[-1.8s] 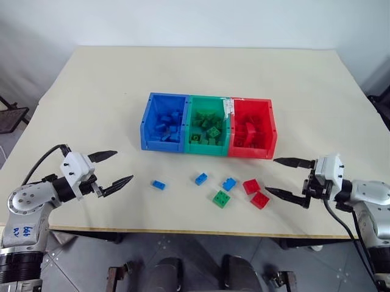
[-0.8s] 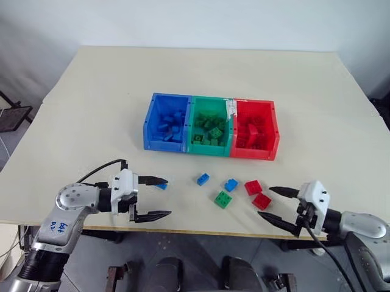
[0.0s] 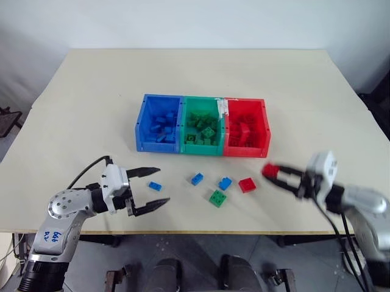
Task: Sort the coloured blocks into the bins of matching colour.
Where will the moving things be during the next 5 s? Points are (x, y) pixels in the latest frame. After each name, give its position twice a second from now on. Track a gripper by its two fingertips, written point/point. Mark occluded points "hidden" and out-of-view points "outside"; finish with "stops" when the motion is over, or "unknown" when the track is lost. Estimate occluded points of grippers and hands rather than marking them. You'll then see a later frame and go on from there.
red square block: (270, 170) (259, 146) (247, 126) (243, 125) (244, 126) (245, 126) (247, 125) (247, 127) (244, 126) (242, 125) (240, 125)
red square block: (247, 185) (250, 186) (250, 187) (246, 185) (247, 186) (252, 157) (256, 128) (258, 123) (255, 123) (252, 122) (250, 122)
chunky blue block: (225, 183) (228, 184) (227, 184) (224, 183) (225, 184) (226, 184) (227, 184) (227, 184) (225, 184) (223, 184) (225, 168)
left gripper: (161, 169)/(170, 198) (161, 167)/(170, 196) (172, 166)/(179, 196) (171, 173)/(175, 203) (159, 176)/(166, 207) (159, 169)/(167, 200) (159, 163)/(169, 193) (171, 171)/(177, 203) (149, 176)/(158, 204) (145, 174)/(156, 202) (145, 169)/(157, 198)
right gripper: (269, 165)/(264, 175) (282, 152)/(270, 168) (308, 161)/(294, 186) (267, 170)/(264, 197) (241, 179)/(243, 193) (250, 150)/(244, 167) (259, 121)/(246, 141) (290, 170)/(281, 195) (245, 168)/(242, 194) (222, 174)/(223, 193) (223, 162)/(222, 176)

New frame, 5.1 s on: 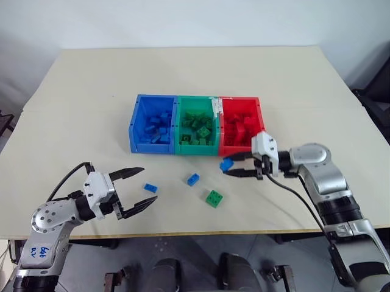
chunky blue block: (226, 164) (163, 125) (151, 120) (152, 121) (156, 120) (157, 120) (152, 120) (154, 120) (153, 121) (156, 121) (157, 120)
green square block: (214, 198) (210, 199) (212, 199) (212, 199) (214, 198) (214, 186) (204, 141) (192, 131) (187, 129) (190, 130) (191, 129)
left gripper: (144, 169)/(158, 196) (123, 165)/(142, 188) (132, 159)/(150, 183) (163, 157)/(173, 185) (151, 162)/(160, 190) (144, 166)/(154, 195) (131, 159)/(146, 186) (120, 158)/(140, 182) (110, 164)/(127, 187) (165, 160)/(175, 185) (186, 158)/(191, 176)
right gripper: (224, 158)/(223, 172) (164, 117)/(156, 132) (195, 125)/(186, 151) (266, 165)/(258, 193) (231, 184)/(227, 213) (212, 177)/(208, 195) (207, 137)/(202, 152) (214, 130)/(204, 154) (264, 163)/(257, 194) (278, 172)/(271, 203) (272, 172)/(264, 203)

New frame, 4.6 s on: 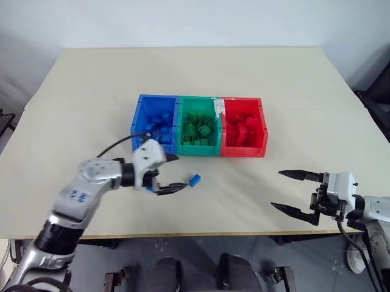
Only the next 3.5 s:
narrow blue block: (194, 180) (194, 170) (194, 160) (151, 126) stops
narrow blue block: (152, 188) (152, 188) (153, 188) (153, 187) (151, 189) (151, 189) (152, 188) (161, 172)
left gripper: (180, 158)/(188, 184) (187, 158)/(192, 174) (194, 158)/(196, 164) (150, 115)/(161, 124) (141, 135)/(153, 157) (130, 176)/(132, 207) (154, 180)/(152, 201) (160, 169)/(161, 175)
right gripper: (278, 172)/(271, 203) (271, 172)/(263, 203) (263, 172)/(255, 204) (267, 152)/(250, 180) (257, 160)/(246, 190) (244, 173)/(242, 207) (249, 181)/(246, 214) (253, 169)/(245, 200)

